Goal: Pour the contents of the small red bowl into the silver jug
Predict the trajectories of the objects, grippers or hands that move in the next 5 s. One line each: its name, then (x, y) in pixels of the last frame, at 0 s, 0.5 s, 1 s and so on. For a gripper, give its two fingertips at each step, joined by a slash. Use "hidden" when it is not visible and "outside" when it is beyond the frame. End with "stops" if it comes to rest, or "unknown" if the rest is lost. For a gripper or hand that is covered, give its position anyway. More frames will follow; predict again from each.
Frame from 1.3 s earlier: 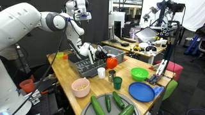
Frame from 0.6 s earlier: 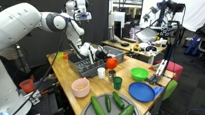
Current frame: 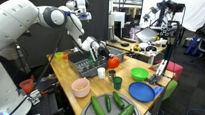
small red bowl: (113, 63) (115, 63) (116, 62) (116, 60) (112, 59) (107, 65) (102, 71) (98, 76) (100, 79) (101, 80) (101, 80)
gripper: (113, 58)/(113, 58) (115, 59)/(115, 59) (115, 62)/(116, 62) (115, 60)/(115, 60) (110, 60)/(110, 59) (100, 64)/(101, 64) (93, 73)/(94, 73) (93, 79)/(94, 79) (97, 82)/(97, 81) (96, 84)/(98, 81) (98, 81)/(102, 75)

